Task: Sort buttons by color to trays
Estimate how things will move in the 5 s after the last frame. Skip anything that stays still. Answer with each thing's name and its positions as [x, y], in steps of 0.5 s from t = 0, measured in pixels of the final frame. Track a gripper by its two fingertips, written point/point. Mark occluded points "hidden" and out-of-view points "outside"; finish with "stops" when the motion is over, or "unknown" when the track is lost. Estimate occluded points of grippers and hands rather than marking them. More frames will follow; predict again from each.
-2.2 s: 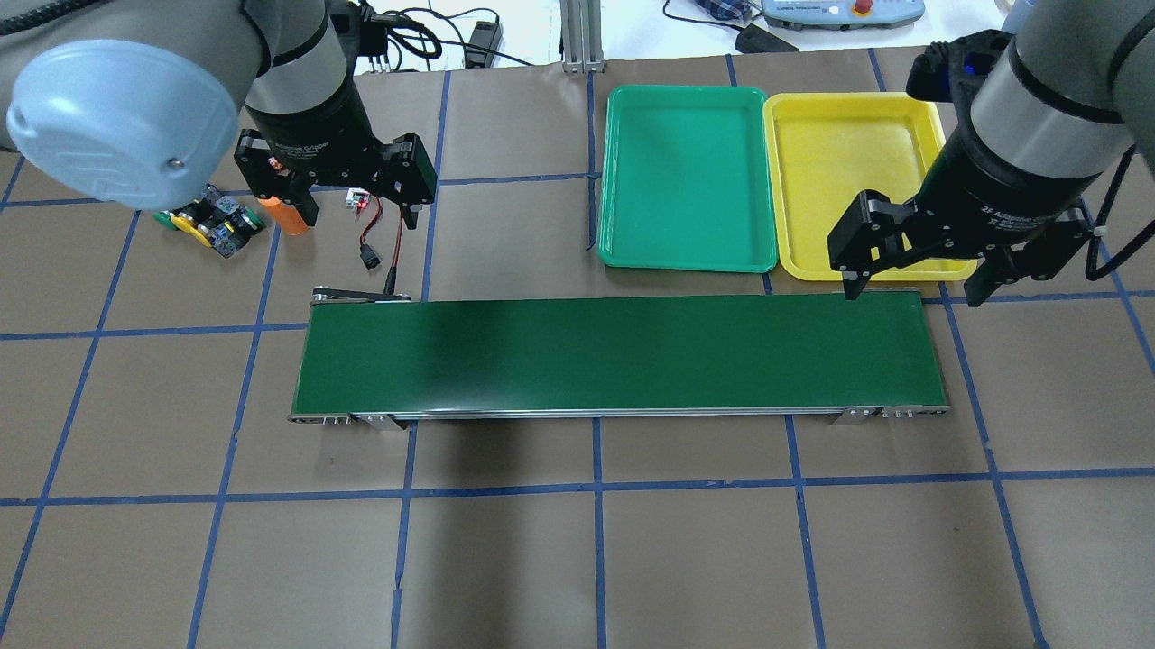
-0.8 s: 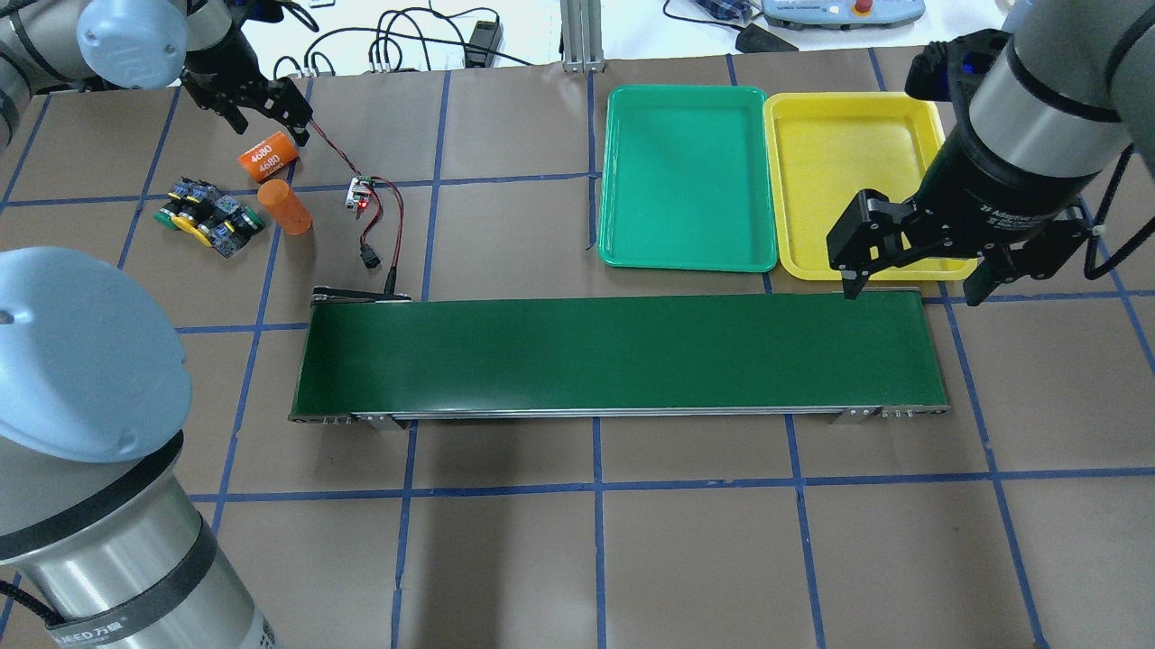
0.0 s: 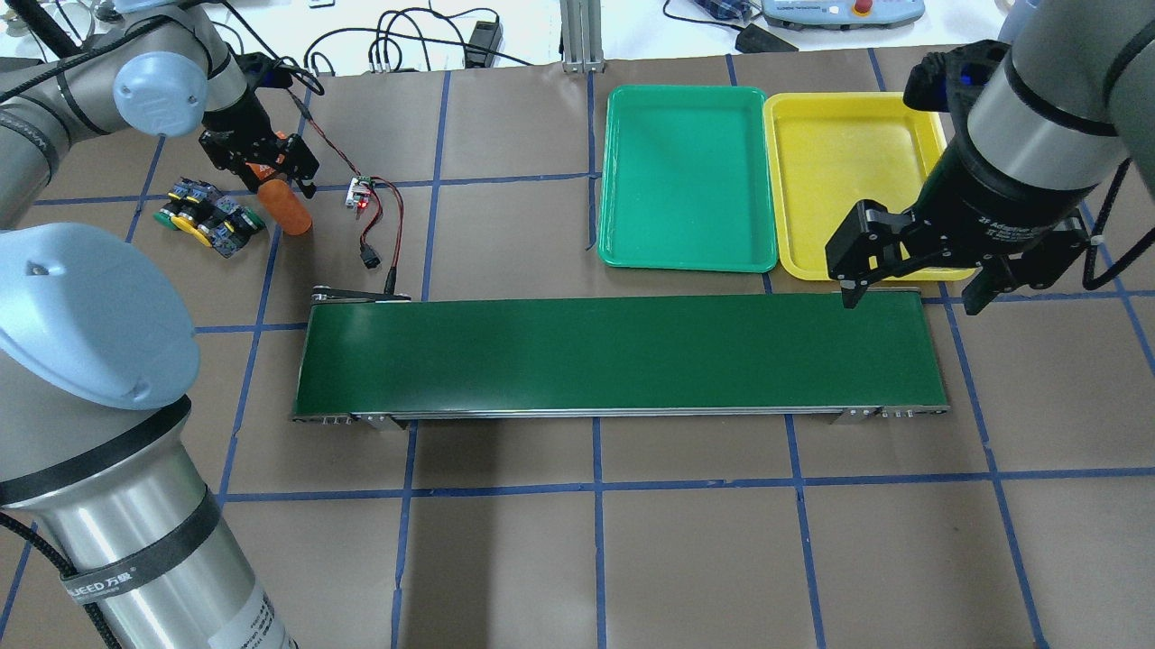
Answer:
plain orange cylinder: [283, 207] [292, 209] [303, 232] [325, 296] [338, 308] [365, 339] [392, 387] [414, 389] [432, 388] [455, 385] [476, 384]
robot's left gripper: [258, 186]/[309, 192] [276, 204]/[303, 207] [286, 225]/[315, 223] [309, 295]/[344, 293] [329, 323]/[364, 323] [334, 320]/[383, 321] [295, 245]/[367, 244] [273, 162]/[339, 162] [235, 129]/[295, 132] [230, 121]/[274, 138] [260, 133]/[293, 155]
robot's right gripper: [850, 298]/[961, 305] [849, 303]/[960, 310] [849, 321]/[960, 328] [849, 346]/[959, 353] [848, 344]/[958, 351] [848, 340]/[959, 347] [849, 340]/[959, 348] stops

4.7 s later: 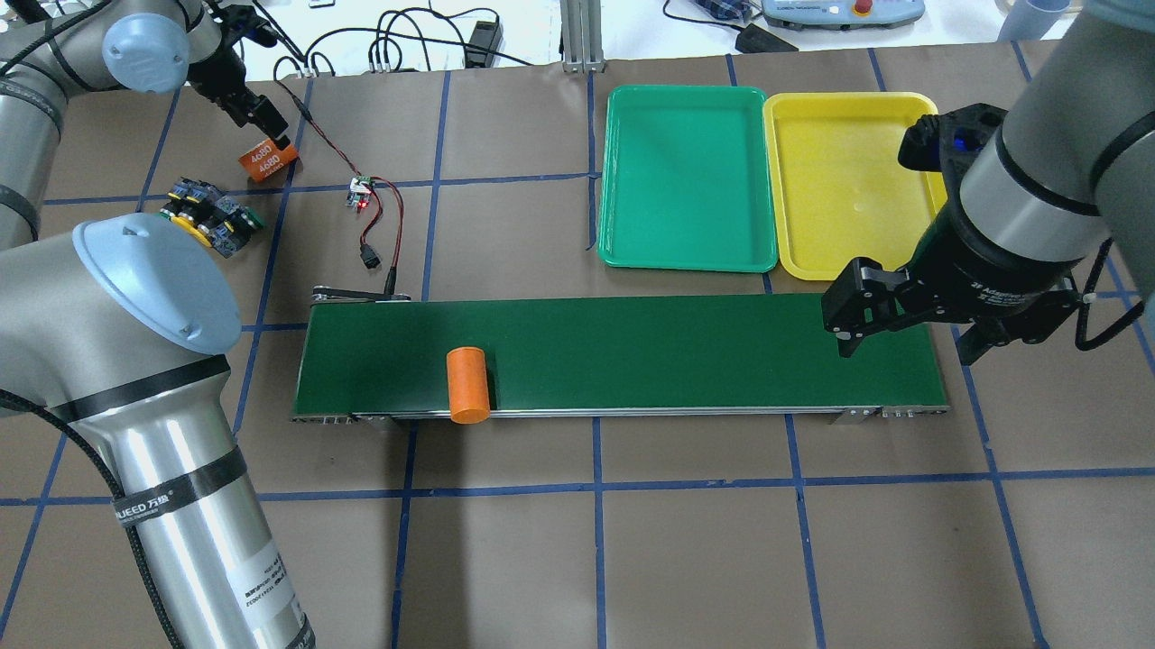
plain orange cylinder: [467, 384] [483, 384] [498, 384] [510, 384] [523, 384] [536, 382] [549, 382] [563, 382] [575, 382] [588, 382] [601, 382]
orange cylinder marked 4680: [267, 157] [268, 164] [275, 157] [301, 162] [322, 208] [342, 276] [358, 327] [372, 357] [392, 368] [405, 363] [417, 351]
robot's left gripper: [246, 124]/[283, 145] [266, 139]/[297, 160] [279, 142]/[297, 152] [319, 145]/[339, 155] [345, 198]/[361, 213] [371, 261]/[380, 282] [387, 313]/[390, 341] [399, 340]/[400, 369] [402, 322]/[407, 377] [343, 244]/[355, 296] [244, 198]/[273, 231]

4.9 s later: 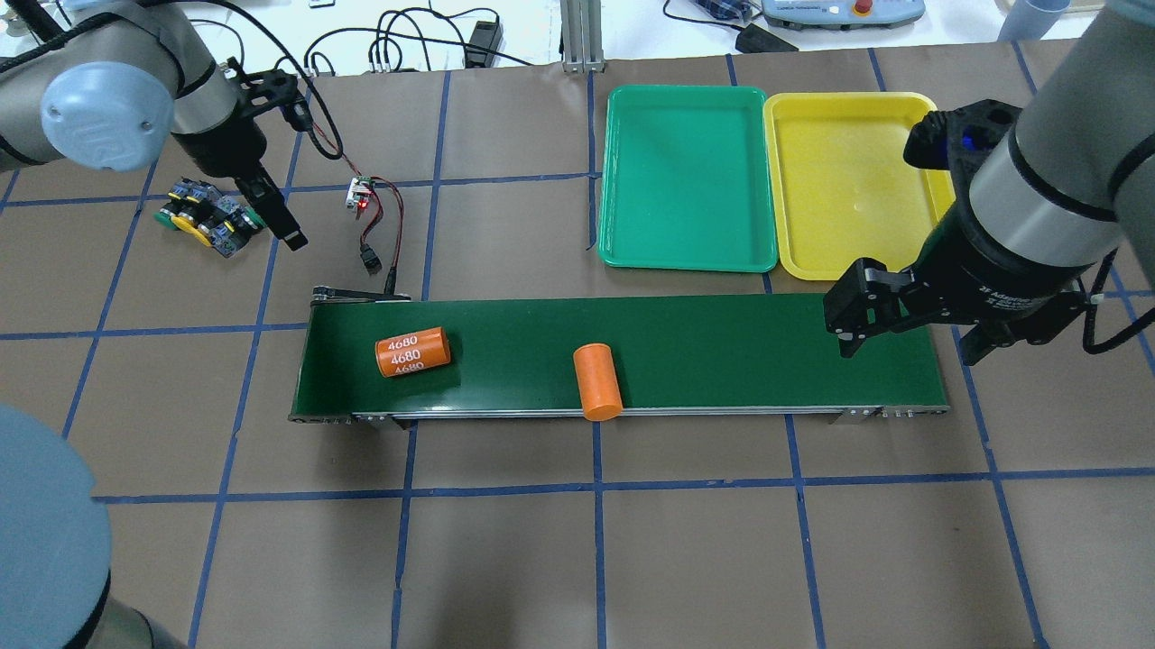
plain orange cylinder: [597, 382] [611, 381] [624, 380] [636, 380] [646, 380] [662, 380] [673, 380] [687, 380] [700, 380] [715, 380] [731, 380]
orange cylinder marked 4680: [413, 352] [425, 350] [436, 348] [448, 349] [458, 346] [472, 348] [483, 347] [496, 346] [508, 346] [523, 346] [538, 346]
green push button: [238, 229] [238, 229] [238, 229] [238, 229] [238, 229] [238, 230] [241, 234] [241, 233] [243, 232] [304, 297] [367, 344]
robot's left gripper: [273, 205]/[298, 244] [188, 178]/[223, 204] [159, 174]/[202, 191] [182, 196]/[224, 208] [204, 222]/[244, 234] [212, 228]/[249, 239] [219, 233]/[248, 242] [227, 232]/[240, 237] [238, 241]/[254, 244] [298, 311]/[319, 312] [347, 344]/[370, 346]

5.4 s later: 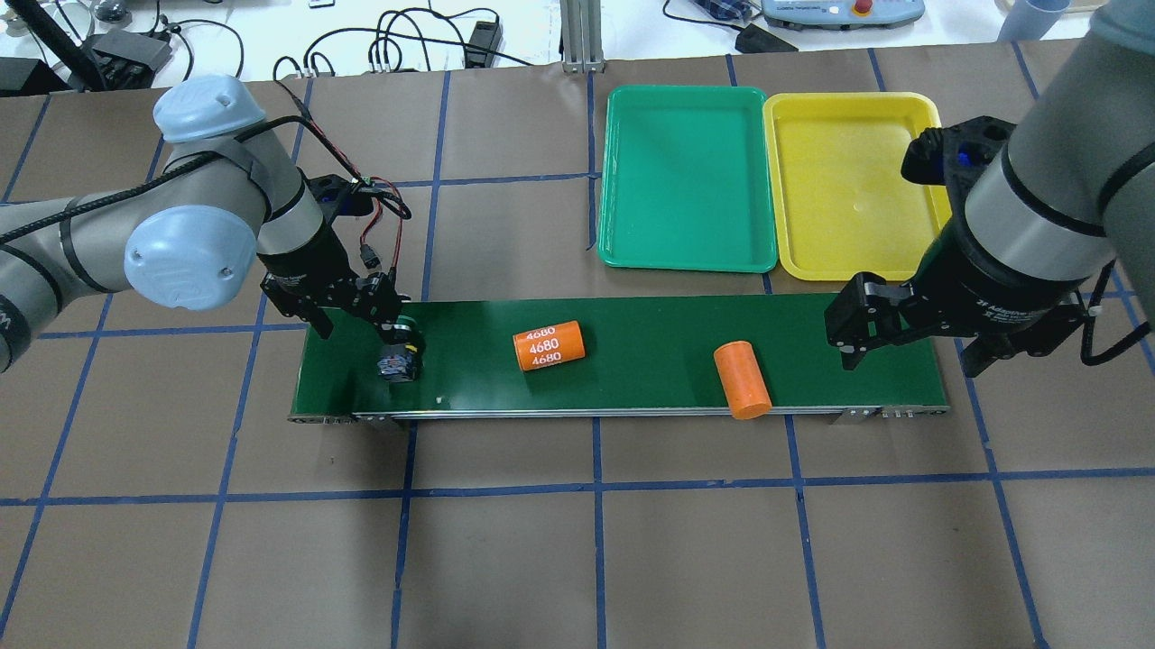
plain orange cylinder: [742, 379] [754, 379] [767, 379] [779, 379] [791, 379] [803, 379] [822, 379] [838, 379] [852, 379] [865, 379] [872, 380]
orange cylinder marked 4680: [549, 346] [561, 346] [572, 346] [584, 346] [595, 345] [607, 344] [624, 344] [639, 344] [652, 344] [665, 344] [676, 343]
green push button: [399, 350] [412, 350] [426, 351] [437, 351] [448, 351] [459, 350] [476, 348] [491, 348] [504, 348] [517, 348] [527, 347]
robot's left gripper: [335, 334]/[385, 337] [265, 253]/[327, 255] [223, 211]/[271, 224] [216, 185]/[253, 210] [215, 193]/[249, 217] stops
robot's right gripper: [849, 359]/[959, 366] [849, 359]/[959, 366] [848, 359]/[958, 366] [846, 359]/[955, 366] [842, 320]/[948, 328] [826, 291]/[924, 298] [821, 292]/[918, 299] [815, 298]/[911, 304] [813, 304]/[909, 310] [813, 306]/[908, 311] [805, 309]/[900, 314]

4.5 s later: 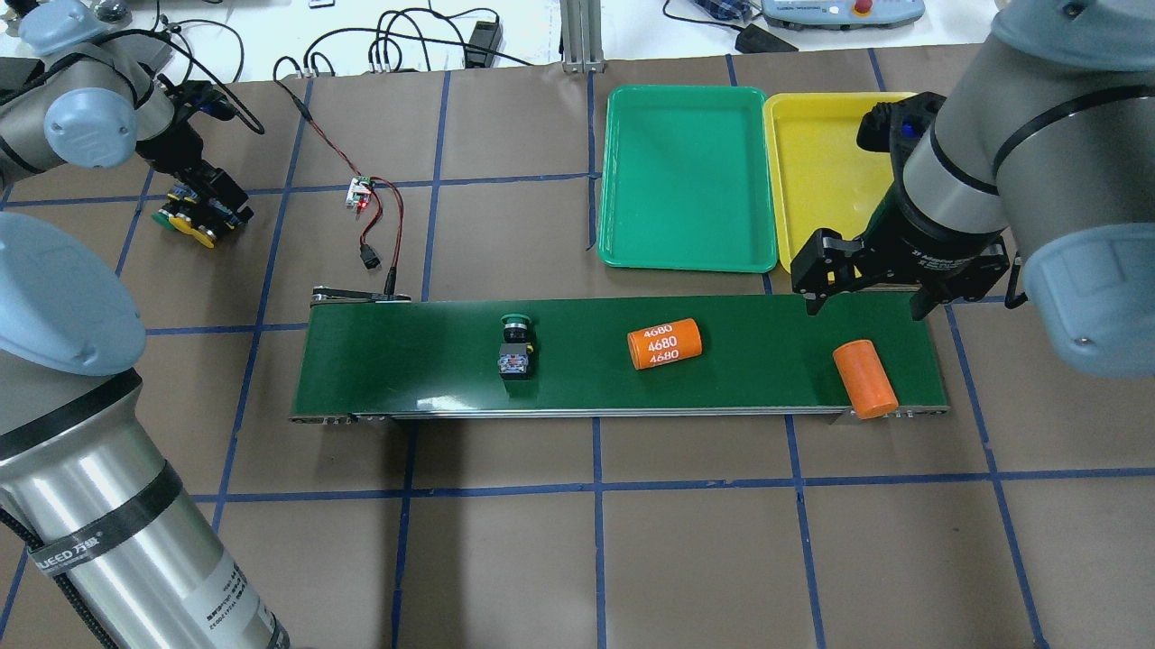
plain orange cylinder: [864, 379] [871, 380] [877, 381] [879, 382] [881, 384] [881, 386] stops
orange cylinder marked 4680: [664, 344] [675, 343] [686, 343] [706, 343] [719, 343] [733, 343] [746, 343] [756, 343] hidden [799, 340] [812, 339]
green push button: [516, 348] [526, 347] [536, 346] [556, 346] [570, 346] [584, 346] [598, 346] [612, 346] [627, 346] [641, 346] [654, 346]
yellow push button: [217, 222] [217, 222] [220, 222] [255, 224] [320, 287] [347, 311] [371, 333] [394, 350] [408, 352] [422, 352] [435, 351]
robot's left gripper: [211, 197]/[247, 216] [216, 201]/[250, 220] [217, 212]/[233, 220] [253, 215]/[272, 220] [318, 275]/[342, 278] [359, 321]/[386, 323] [352, 322]/[400, 323] [297, 231]/[362, 230] [222, 177]/[276, 183] [193, 177]/[239, 186] [198, 189]/[242, 197]
robot's right gripper: [813, 306]/[908, 311] [806, 309]/[901, 314] [803, 310]/[898, 315] [802, 312]/[896, 317] [792, 310]/[884, 315] [764, 293]/[852, 301] [690, 301]/[772, 305] [647, 305]/[726, 312] [612, 319]/[687, 328] [625, 321]/[697, 329] [628, 335]/[696, 343]

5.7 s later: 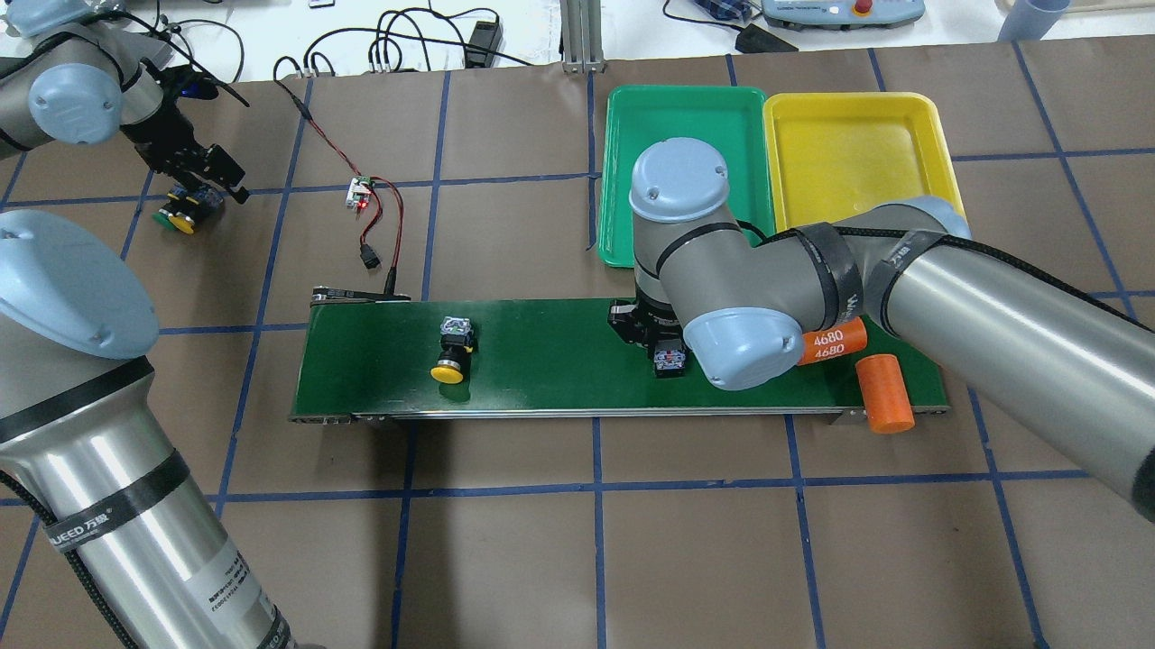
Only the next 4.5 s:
orange cylinder marked 4680: [830, 339] [838, 339] [850, 338] [869, 337] [884, 335] [897, 334] [911, 334] [926, 335] [954, 336] [980, 325]
green push button: [668, 344] [682, 282] [698, 222] [709, 187] [702, 205] stops
yellow push button: [453, 350] [463, 350] [477, 350] [495, 350] [508, 350] [521, 349] [533, 348] [547, 348] [560, 348] [573, 348]
yellow push button: [193, 209] [205, 214] [213, 216] [213, 216] [213, 216] [232, 220] [255, 229] [320, 309] [348, 330] [369, 332]
robot's left gripper: [201, 190]/[244, 198] [228, 196]/[270, 196] [223, 195]/[266, 189] [196, 190]/[243, 191] [206, 203]/[251, 203] [228, 214]/[249, 213] [264, 228]/[286, 222] [325, 298]/[351, 293] [348, 318]/[375, 316] [347, 315]/[396, 310]
robot's right gripper: [653, 351]/[684, 354] [664, 270]/[695, 275] [696, 199]/[726, 203] [698, 187]/[727, 191] [693, 182]/[739, 190] [701, 170]/[771, 182] [724, 187]/[806, 199] [728, 208]/[813, 220] [728, 219]/[812, 230] [724, 229]/[809, 240]

